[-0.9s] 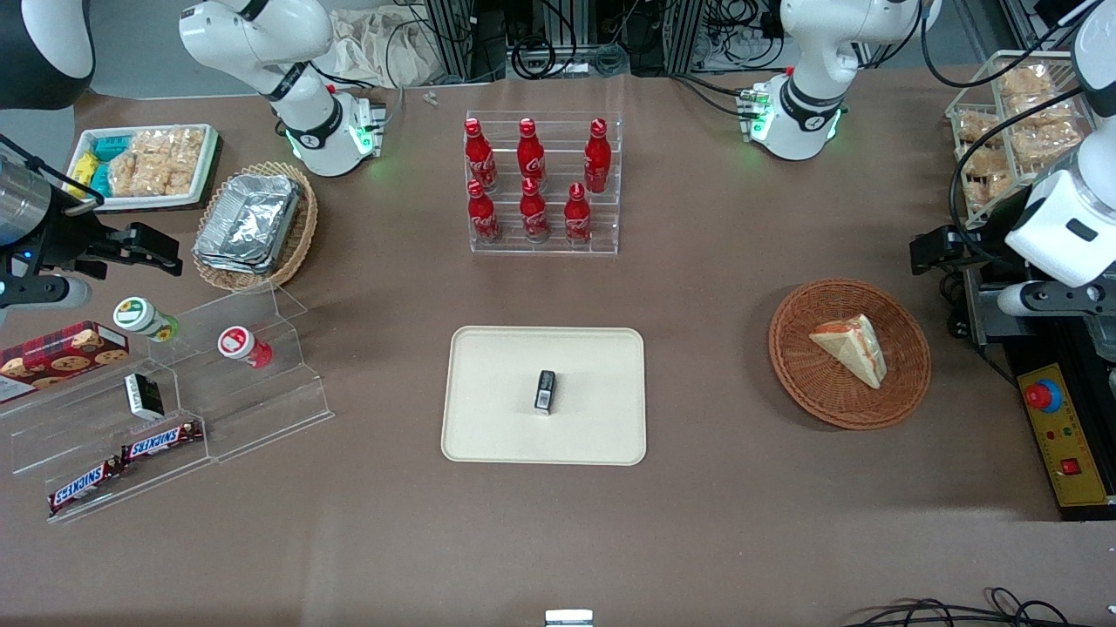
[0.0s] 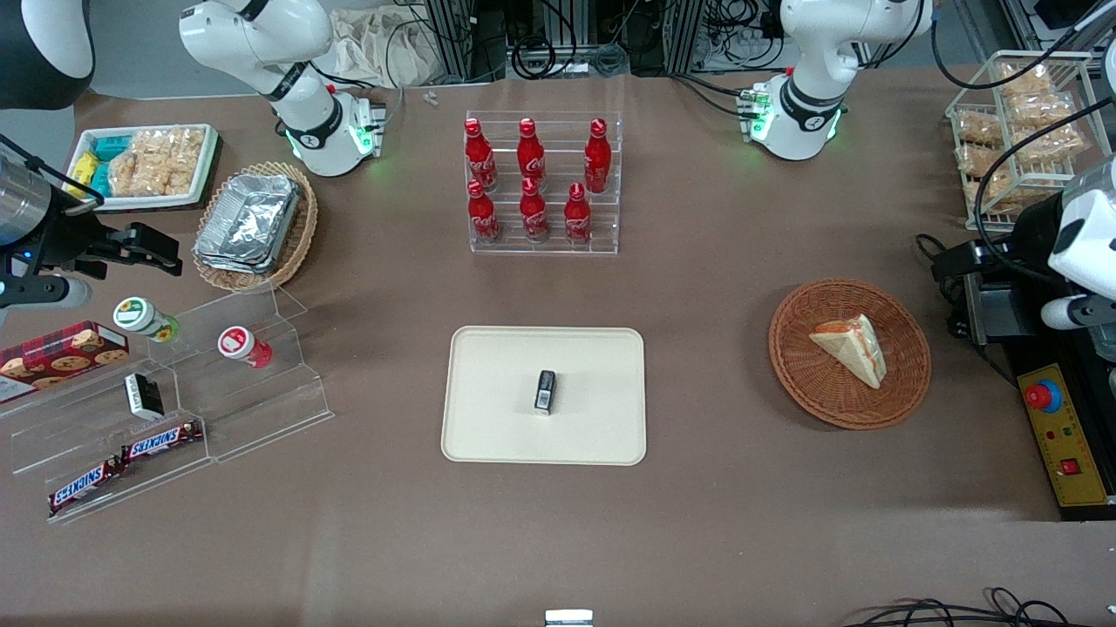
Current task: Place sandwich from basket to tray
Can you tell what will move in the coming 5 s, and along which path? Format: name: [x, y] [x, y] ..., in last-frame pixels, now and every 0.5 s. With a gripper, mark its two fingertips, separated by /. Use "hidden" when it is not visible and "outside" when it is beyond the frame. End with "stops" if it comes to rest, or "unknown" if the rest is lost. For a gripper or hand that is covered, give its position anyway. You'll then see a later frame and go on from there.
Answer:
triangular wrapped sandwich: [851, 348] [851, 348] [851, 348] [851, 348] [853, 347] [858, 345] [852, 329] [750, 337] [687, 359] [628, 383] [623, 385]
gripper: [939, 285]/[1006, 272] [915, 297]/[964, 268] [879, 311]/[915, 279] [862, 345]/[889, 311] [852, 356]/[874, 325] [854, 355]/[865, 341] [858, 329]/[869, 324] [741, 323]/[754, 321] [642, 356]/[653, 356] [618, 377]/[627, 378] [615, 390]/[652, 392]

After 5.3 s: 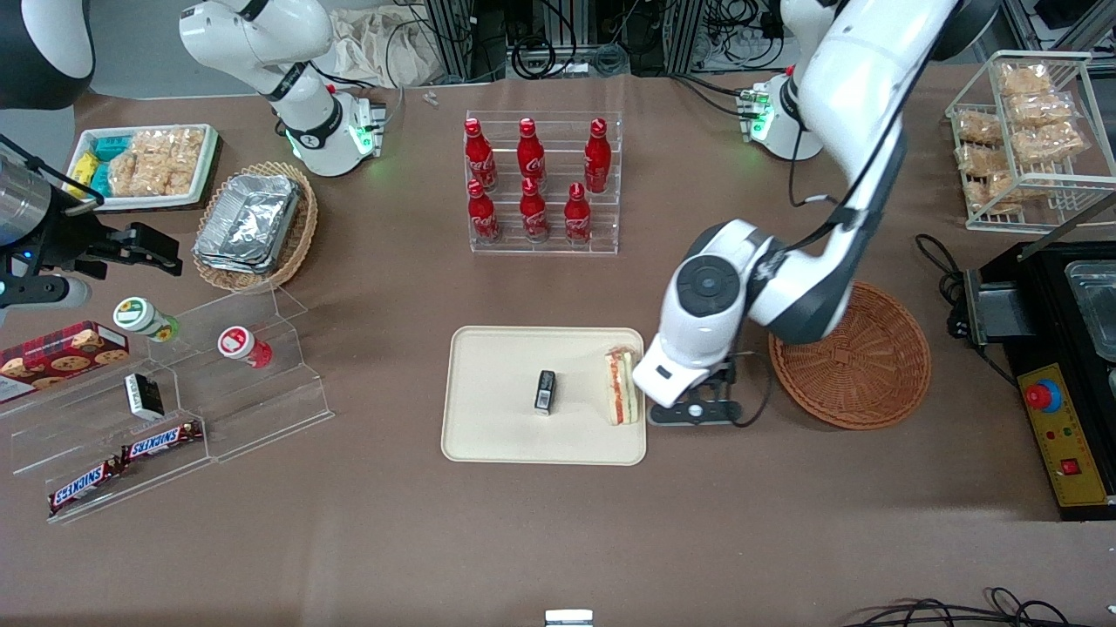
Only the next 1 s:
gripper: [654, 395]/[707, 392] [755, 353]/[817, 353] [852, 291]/[922, 290]

